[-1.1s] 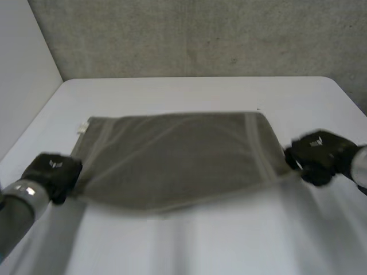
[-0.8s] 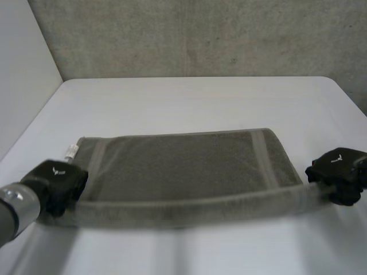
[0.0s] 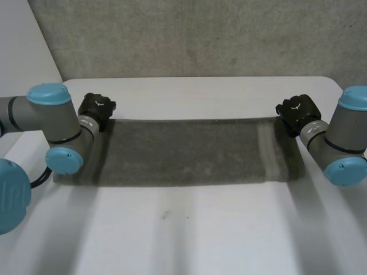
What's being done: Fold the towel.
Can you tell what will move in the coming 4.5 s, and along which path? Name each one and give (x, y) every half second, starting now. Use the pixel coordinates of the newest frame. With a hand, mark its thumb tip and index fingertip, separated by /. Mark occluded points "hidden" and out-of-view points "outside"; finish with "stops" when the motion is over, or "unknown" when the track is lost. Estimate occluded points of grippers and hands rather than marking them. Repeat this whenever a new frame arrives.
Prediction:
grey towel: (180, 152) (183, 159) (183, 159) (209, 162) (242, 169) (214, 171) (212, 171) (208, 171) (182, 174) (182, 175)
left hand: (107, 121)/(113, 116) (98, 117)/(111, 72) (104, 166)/(108, 115) (109, 168)/(113, 115) (108, 167)/(112, 113) (110, 168)/(114, 113) (163, 162)/(173, 108) (161, 191)/(169, 140) (110, 151)/(111, 90) (151, 179)/(147, 127)
right hand: (288, 124)/(280, 117) (299, 117)/(291, 69) (296, 183)/(284, 152) (298, 168)/(292, 158) outside (144, 174)/(138, 165) (247, 183)/(229, 136) (274, 168)/(267, 158) (154, 171)/(146, 166) (196, 181)/(181, 149)

